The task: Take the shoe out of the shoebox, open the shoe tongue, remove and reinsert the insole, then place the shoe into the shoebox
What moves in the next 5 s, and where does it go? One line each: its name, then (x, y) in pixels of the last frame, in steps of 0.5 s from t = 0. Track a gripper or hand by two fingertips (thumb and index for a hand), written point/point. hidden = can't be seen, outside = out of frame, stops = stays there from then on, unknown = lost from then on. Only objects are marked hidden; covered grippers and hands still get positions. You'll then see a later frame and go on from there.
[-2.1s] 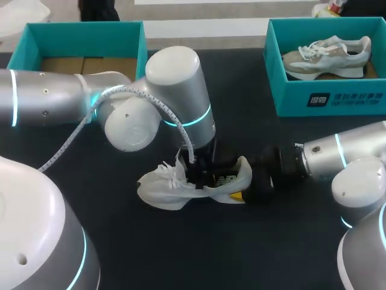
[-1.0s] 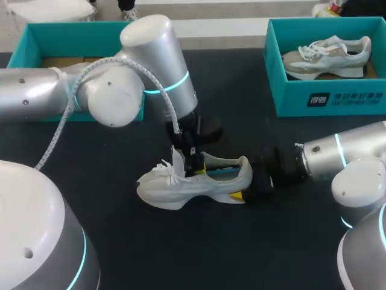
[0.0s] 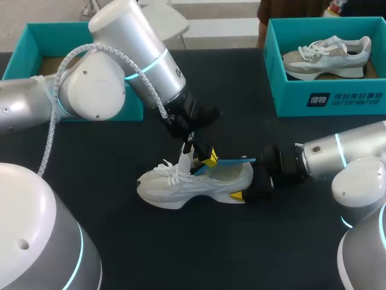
blue and black insole: (203, 172) (205, 173) (205, 172) (207, 172) (209, 171) (222, 151) (230, 131) (232, 113) (234, 95) (237, 87) (241, 85)
human hand on the left: outside outside outside outside (186, 47)/(188, 53) (186, 46)/(188, 53) (184, 44)/(187, 51) (180, 39)/(184, 48) (177, 31)/(182, 40) (173, 25)/(178, 34) (168, 22)/(172, 31)
human hand on the right: outside outside outside outside (188, 43)/(198, 50) (189, 41)/(200, 49) (190, 39)/(202, 48) (190, 37)/(203, 45) (187, 32)/(202, 40) (181, 25)/(194, 29) (174, 17)/(182, 16)
robot's left gripper: (213, 166)/(213, 166) (221, 161)/(219, 172) (225, 161)/(220, 182) (224, 163)/(223, 174) (228, 167)/(228, 172) (238, 151)/(238, 153) (252, 114)/(251, 116) (241, 92)/(240, 93) (239, 91)/(238, 92) (244, 56)/(244, 56) (246, 49)/(246, 48)

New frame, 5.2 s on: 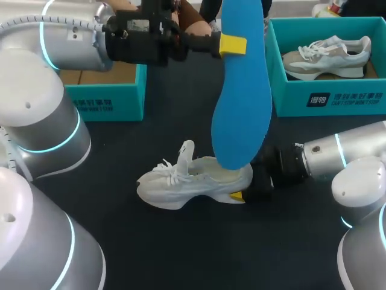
blue and black insole: (242, 85) (246, 98) (248, 104) stops
human hand on the left: (166, 21)/(169, 30) (163, 25)/(166, 34) (162, 26)/(164, 37) (162, 27)/(164, 37) (162, 27)/(164, 37) (162, 28)/(164, 39) (163, 30)/(164, 41) stops
human hand on the right: (171, 13)/(177, 11) (166, 18)/(172, 28) (164, 20)/(170, 35) (163, 20)/(170, 36) (163, 21)/(170, 36) (162, 23)/(170, 38) (160, 25)/(170, 40) stops
robot's left gripper: (246, 49)/(246, 49) (251, 64)/(251, 63) (253, 69)/(253, 69) stops
robot's right gripper: (231, 198)/(230, 175) (231, 198)/(230, 175) (231, 198)/(230, 175) (231, 201)/(231, 174) (233, 199)/(232, 173) (234, 193)/(233, 167) (234, 189)/(233, 163) (233, 188)/(233, 163) (234, 187)/(234, 161) (235, 183)/(235, 157) (237, 186)/(239, 160)

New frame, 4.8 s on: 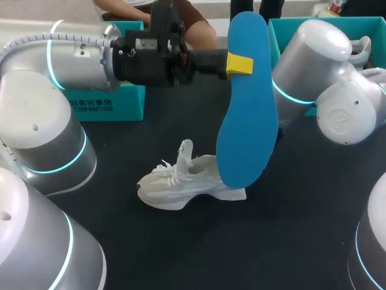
white sneaker: (195, 181) (195, 181) (195, 181) (195, 181) (195, 181) (195, 181) (194, 178) (195, 167) (201, 161) (201, 164) (198, 173)
robot's right gripper: (236, 185)/(237, 160) (239, 184)/(239, 157) (236, 179)/(235, 153) (229, 173)/(229, 146) (215, 173)/(213, 148) (212, 175)/(211, 164) (211, 171)/(212, 171) (217, 173)/(218, 173) (221, 173)/(222, 173) (216, 175)/(217, 175) (213, 187)/(214, 187)

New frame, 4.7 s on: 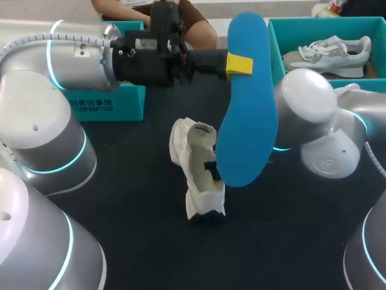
blue and black insole: (247, 103) (247, 103) (247, 103) (247, 103) (247, 103) (247, 103) (247, 103) (247, 103) (247, 103) (247, 103) (238, 100)
robot's right gripper: (214, 181)/(215, 181) (212, 189)/(213, 189) (202, 185)/(219, 186) (209, 178)/(235, 184) (212, 156)/(234, 168) (235, 132)/(244, 150) (252, 109)/(253, 132) (257, 101)/(257, 124) stops

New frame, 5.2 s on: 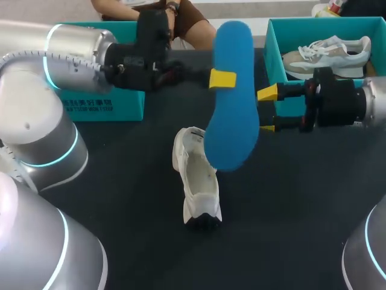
blue and black insole: (232, 98) (207, 86) (207, 83) (198, 111) (200, 107) (199, 109) (199, 117) (206, 121) (213, 125) (221, 127) (229, 127)
robot's left gripper: (237, 81)/(236, 81) (208, 81)/(208, 83) (207, 82)/(207, 84) (197, 110)/(196, 112) (196, 118)/(196, 120) (194, 124)/(194, 125) (191, 133)/(191, 134) (197, 140)/(196, 140) (209, 143)/(209, 144) (226, 140)/(226, 141) (239, 144)/(239, 144)
robot's right gripper: (257, 101)/(257, 124) (257, 101)/(257, 124) (257, 101)/(257, 124) (257, 101)/(257, 124) (257, 101)/(257, 124) (257, 101)/(257, 124) (257, 101)/(257, 124) (258, 101)/(258, 124) (248, 103)/(249, 126) (239, 109)/(240, 122) (238, 111)/(238, 120)

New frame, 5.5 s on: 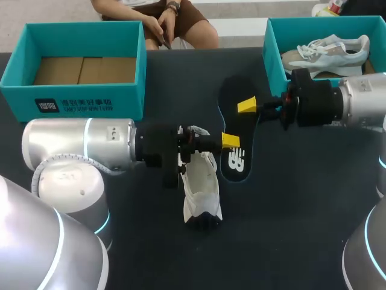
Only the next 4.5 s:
blue and black insole: (238, 127) (235, 126) (236, 127) (237, 127) (238, 129) (238, 132) (238, 132) (236, 133) (234, 133) (233, 134)
robot's left gripper: (239, 145)/(239, 146) (239, 148)/(239, 149) (234, 141)/(230, 153) (221, 132)/(215, 151) (216, 126)/(210, 146) (214, 121)/(204, 140) (213, 115)/(200, 136) (216, 100)/(192, 120) (220, 97)/(191, 117) (239, 88)/(203, 108)
robot's right gripper: (238, 112)/(238, 117) (236, 114)/(236, 116) (235, 114)/(235, 115) (238, 116)/(238, 117) (238, 117)/(238, 118) (237, 120)/(237, 122) (237, 120)/(237, 121) (235, 120)/(235, 121) (234, 120)/(234, 121) (233, 122)/(233, 124)

